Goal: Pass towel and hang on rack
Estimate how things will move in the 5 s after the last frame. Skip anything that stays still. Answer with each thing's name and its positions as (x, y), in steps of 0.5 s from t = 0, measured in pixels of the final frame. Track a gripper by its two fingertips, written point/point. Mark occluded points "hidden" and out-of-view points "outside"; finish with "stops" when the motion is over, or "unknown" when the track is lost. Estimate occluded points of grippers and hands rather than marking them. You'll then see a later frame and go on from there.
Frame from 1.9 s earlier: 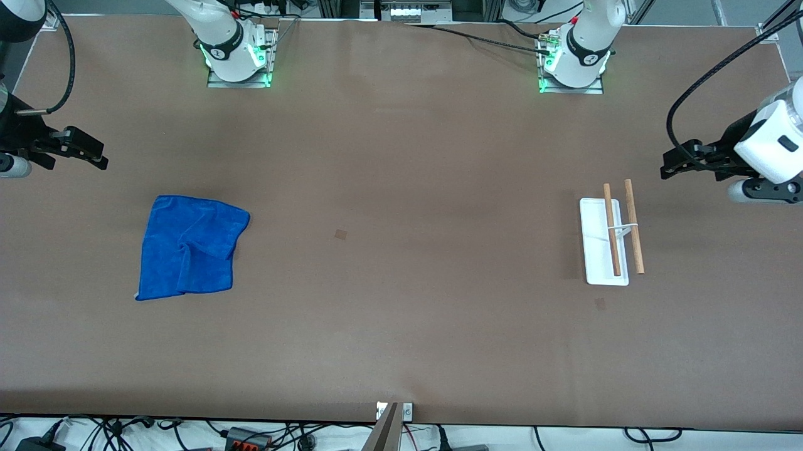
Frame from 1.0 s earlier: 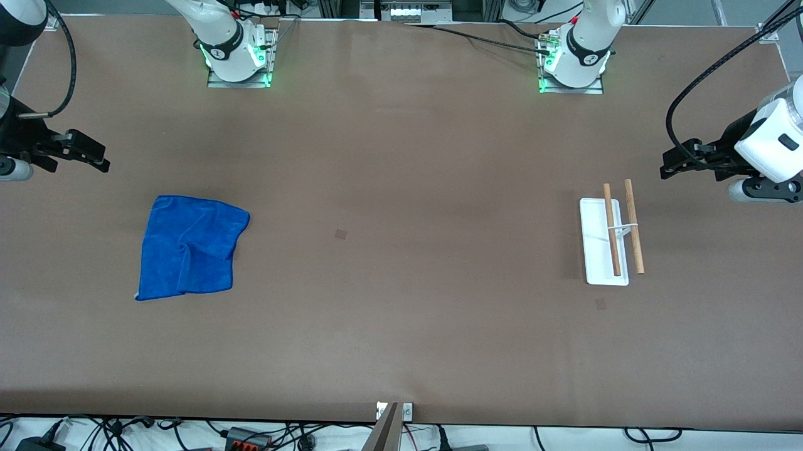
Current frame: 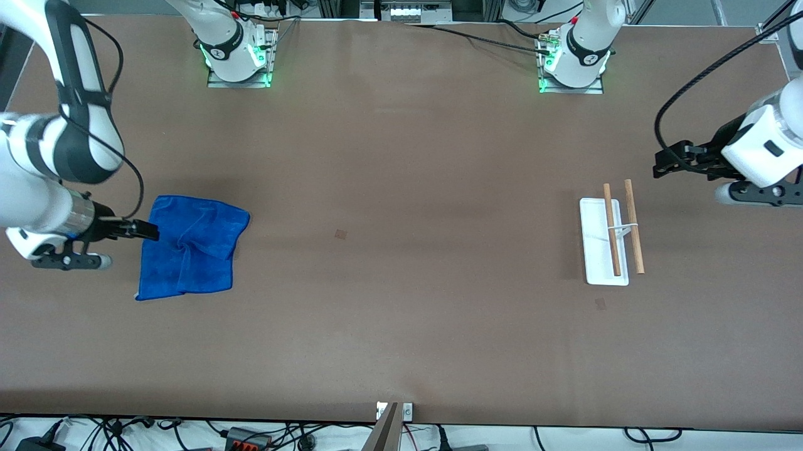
blue towel: (191, 246) (191, 246) (191, 246) (191, 246) (204, 252) (232, 265) (297, 264) (400, 244) (429, 229) (435, 225) (435, 227)
robot's left gripper: (657, 173)/(706, 176) (647, 173)/(697, 177) (649, 173)/(698, 177) (648, 173)/(697, 177) (648, 173)/(697, 177) (648, 173)/(697, 177) (647, 173)/(697, 177) (626, 175)/(673, 181) (594, 181)/(630, 213) (549, 170)/(573, 213) (497, 186)/(508, 229)
robot's right gripper: (116, 235)/(155, 236) (141, 248)/(175, 250) (157, 247)/(189, 248) (174, 246)/(194, 246) (185, 246)/(186, 246) (185, 259)/(187, 259) (286, 247)/(287, 247) (406, 222)/(407, 222) (436, 205)/(437, 205) stops

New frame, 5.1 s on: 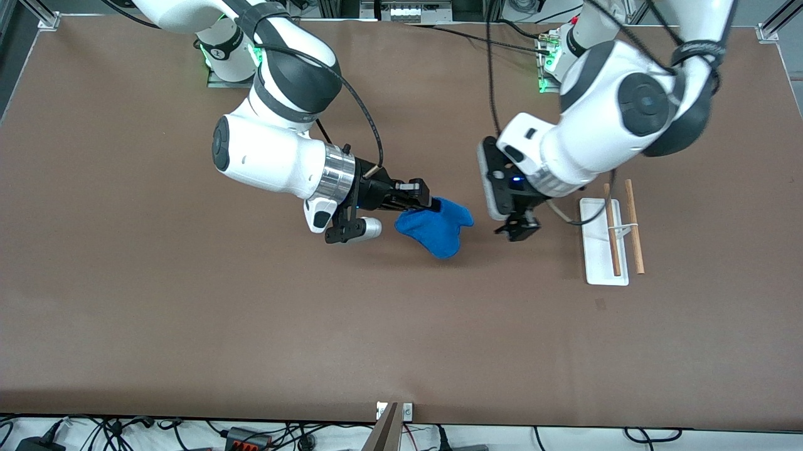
blue towel: (435, 227) (439, 228) (437, 230) (431, 229) (443, 228) (479, 222) (558, 226) (584, 215) (619, 222) (645, 227) (642, 220)
robot's left gripper: (489, 187)/(499, 230) (468, 190)/(475, 232) (455, 197)/(461, 237) (450, 212)/(451, 222) (457, 214)/(457, 216) (497, 208)/(497, 210) (574, 208)/(575, 210) (614, 202)/(616, 203) (636, 207)/(637, 209) (677, 215)/(678, 216) (680, 212)/(682, 213)
robot's right gripper: (437, 207)/(438, 207) (442, 208)/(443, 207) (442, 208)/(443, 208) (443, 207)/(444, 207) (438, 208)/(451, 204) (417, 215)/(448, 207) (381, 237)/(413, 233) (310, 253)/(346, 249) (257, 257)/(295, 254) (248, 255)/(286, 252) (264, 249)/(302, 244)

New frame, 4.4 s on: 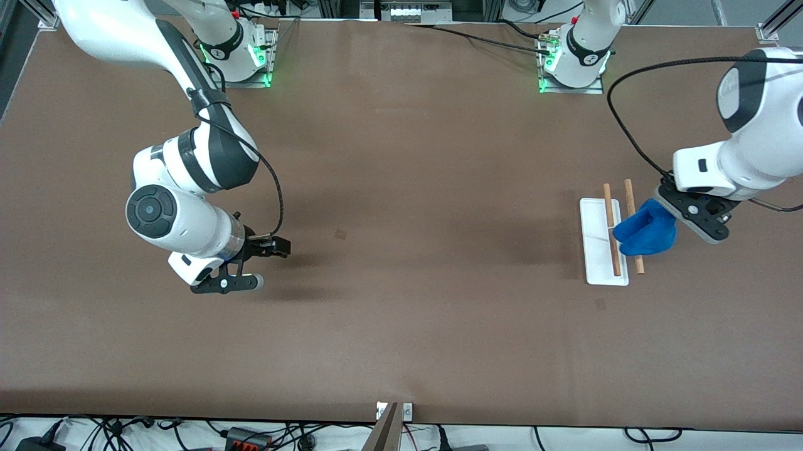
blue towel: (646, 228) (643, 221) (639, 215) (636, 209) (635, 210) (636, 215) (638, 217) (644, 220) (648, 223) (644, 225) (640, 226)
robot's left gripper: (668, 213)/(670, 214) (682, 216)/(684, 217) (666, 200)/(668, 201) (650, 194)/(652, 195) (646, 198)/(648, 198) (647, 202)/(648, 203) (652, 208)/(654, 208) (657, 212)/(659, 212) (664, 212)/(666, 212) (658, 213)/(660, 214) (651, 216)/(653, 216)
robot's right gripper: (245, 257)/(283, 254) (264, 250)/(302, 245) (262, 248)/(300, 243) (208, 251)/(248, 251) (194, 251)/(235, 252) (150, 261)/(193, 262) (137, 261)/(181, 261) (136, 259)/(179, 259) (133, 259)/(176, 259) (131, 259)/(173, 258) (105, 259)/(150, 258)

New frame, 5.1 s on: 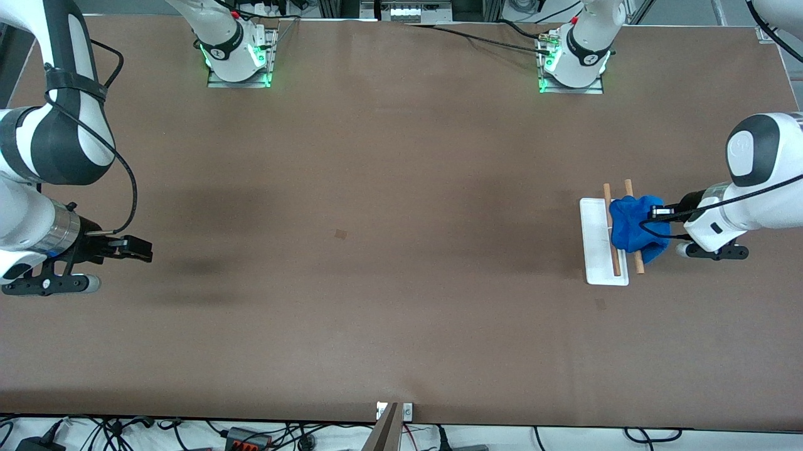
blue towel: (639, 227) (634, 233) (630, 238) stops
robot's left gripper: (650, 218)/(651, 218) (638, 220)/(641, 220) (626, 221)/(651, 219) (626, 221)/(652, 219) (635, 222)/(665, 220) (651, 218)/(686, 216) (669, 208)/(713, 207) (667, 193)/(713, 193) (677, 179)/(730, 179) (694, 165)/(745, 166) (688, 156)/(738, 158)
robot's right gripper: (103, 259)/(148, 257) (87, 256)/(134, 254) (27, 223)/(81, 225) (22, 213)/(76, 216) (15, 191)/(70, 194) (33, 178)/(85, 182) (37, 178)/(88, 182) (33, 165)/(85, 169) (44, 166)/(94, 169) stops

